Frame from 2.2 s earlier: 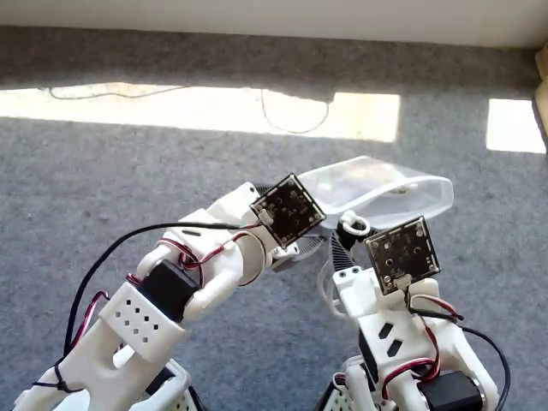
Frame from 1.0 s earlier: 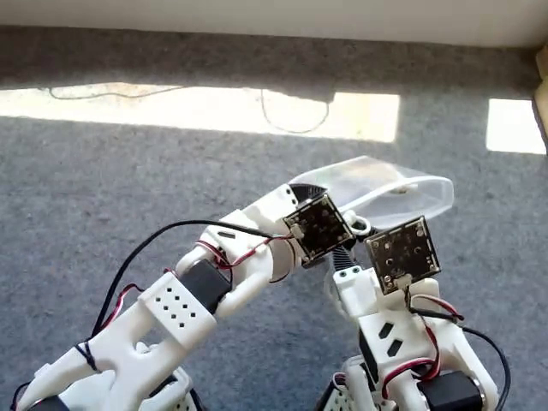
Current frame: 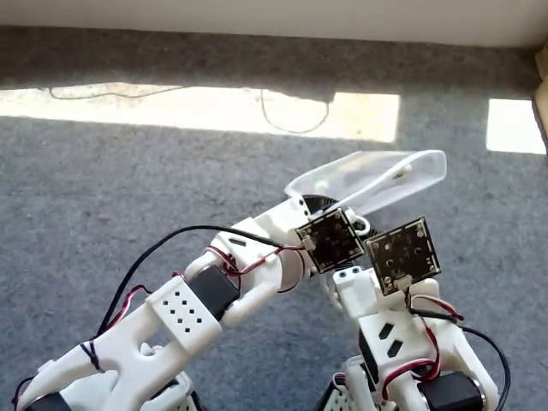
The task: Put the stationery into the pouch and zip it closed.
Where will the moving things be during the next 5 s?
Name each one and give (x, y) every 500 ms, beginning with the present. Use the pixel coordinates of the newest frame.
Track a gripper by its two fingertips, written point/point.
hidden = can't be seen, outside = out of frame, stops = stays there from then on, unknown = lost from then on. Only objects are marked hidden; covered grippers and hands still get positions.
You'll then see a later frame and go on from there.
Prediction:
translucent white zipper pouch: (364, 183) (343, 189) (323, 196) (311, 207) stops
left gripper: (339, 203)/(343, 210) (312, 210)/(315, 215) (290, 218)/(293, 223) (279, 229)/(283, 232) (274, 225)/(278, 229) (273, 225)/(278, 228) (273, 224)/(277, 228) (273, 224)/(277, 228) (273, 224)/(277, 228) (276, 226)/(280, 229) (277, 226)/(281, 229)
right gripper: (336, 229)/(347, 224) (332, 222)/(346, 216) (330, 217)/(346, 210) (357, 198)/(364, 196) (365, 195)/(371, 193) (340, 242)/(378, 227) (323, 256)/(365, 238) (311, 246)/(337, 233) (299, 237)/(310, 229) (323, 221)/(335, 214) (350, 203)/(363, 197)

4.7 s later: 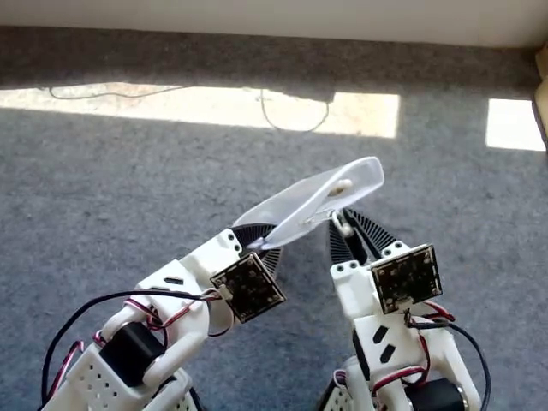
translucent white zipper pouch: (309, 204) (309, 204) (308, 206) (300, 201) (289, 190) (229, 152) (202, 148) (210, 172) (213, 190) (224, 214) (246, 247)
left gripper: (277, 226)/(281, 229) (277, 226)/(281, 229) (276, 224)/(280, 228) (261, 216)/(267, 220) (239, 204)/(246, 208) (199, 178)/(208, 184) (189, 170)/(197, 178) (209, 181)/(224, 198) (225, 191)/(250, 210) (224, 190)/(245, 202) (215, 185)/(228, 190)
right gripper: (333, 214)/(345, 208) (360, 198)/(374, 193) (386, 188)/(402, 184) (386, 189)/(410, 183) (370, 196)/(403, 188) (355, 214)/(423, 211) (350, 222)/(426, 219) (355, 222)/(429, 219) (360, 221)/(431, 219) stops

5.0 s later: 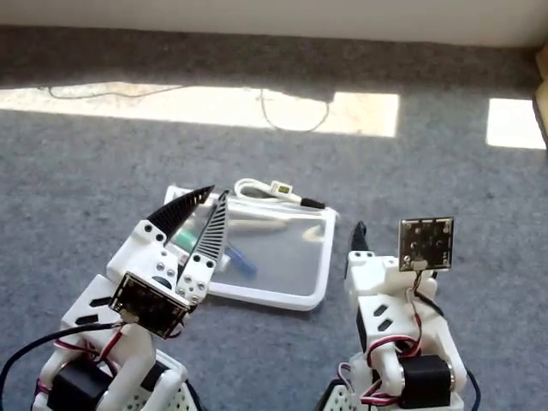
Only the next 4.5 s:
left gripper: (215, 185)/(228, 190) (198, 178)/(200, 181) (152, 184)/(155, 186) (141, 211)/(145, 212) (145, 236)/(148, 237) (151, 255)/(155, 256) (154, 261)/(157, 262) stops
right gripper: (360, 221)/(431, 219) (360, 221)/(396, 219) (361, 221)/(369, 221) (363, 231)/(370, 232) (365, 257)/(371, 256) (366, 276)/(372, 274) (361, 288)/(367, 286) (360, 292)/(366, 290) stops

